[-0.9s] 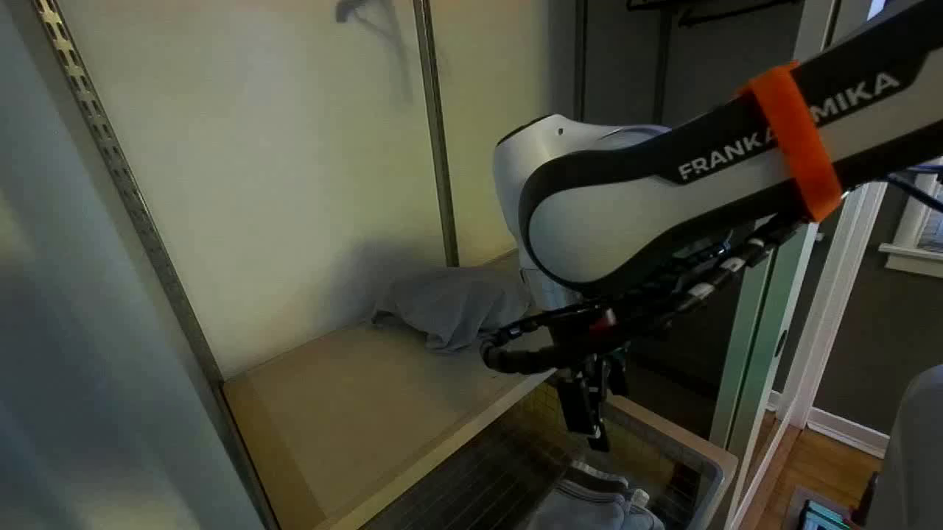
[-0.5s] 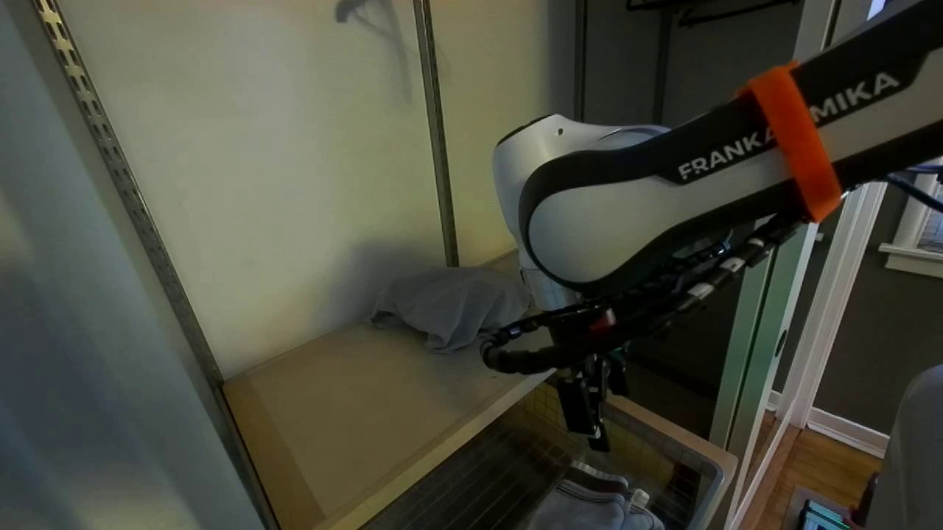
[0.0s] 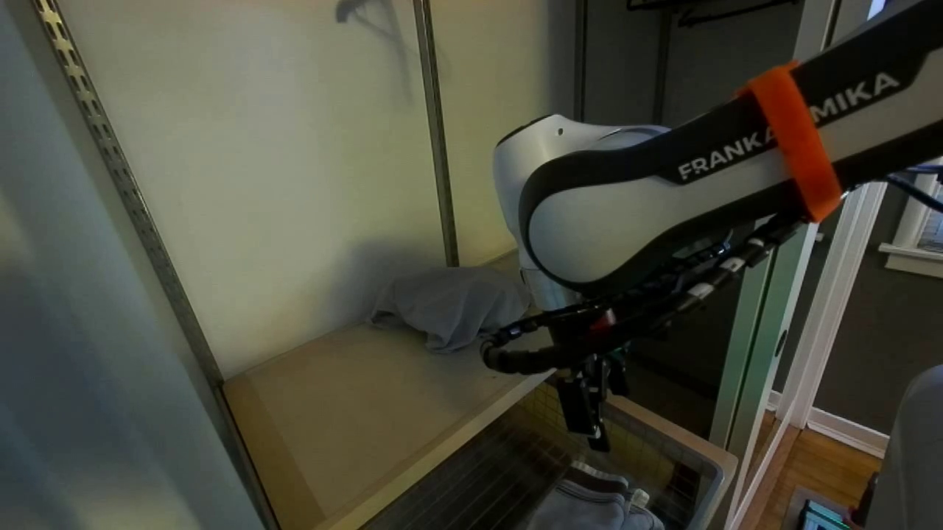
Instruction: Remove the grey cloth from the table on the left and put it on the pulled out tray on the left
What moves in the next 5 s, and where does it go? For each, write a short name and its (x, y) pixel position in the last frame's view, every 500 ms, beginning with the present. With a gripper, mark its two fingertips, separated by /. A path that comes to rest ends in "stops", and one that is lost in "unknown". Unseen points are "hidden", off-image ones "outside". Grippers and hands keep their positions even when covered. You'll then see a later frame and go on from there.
grey cloth: (451, 306) (451, 306) (451, 306) (451, 306) (451, 306) (458, 317) (480, 351) (502, 385) (578, 438) (615, 475) (590, 479)
gripper: (620, 394)/(602, 445) (613, 388)/(592, 437) (564, 351)/(532, 382) (515, 304)/(480, 322) (487, 285)/(450, 295) (485, 300)/(466, 306) (491, 328)/(490, 329) (517, 343)/(516, 343) (603, 379)/(603, 379) (621, 436)/(620, 437) (574, 448)/(573, 448)

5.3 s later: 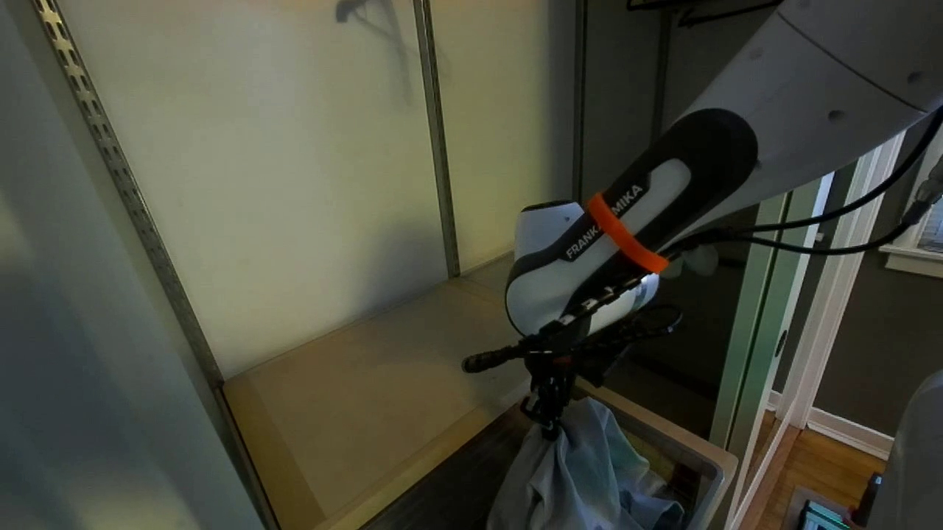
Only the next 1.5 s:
grey cloth: (572, 477) (558, 488) stops
gripper: (552, 437)/(552, 437) (550, 417)/(540, 429) (560, 363)/(530, 388) (562, 311)/(527, 332)

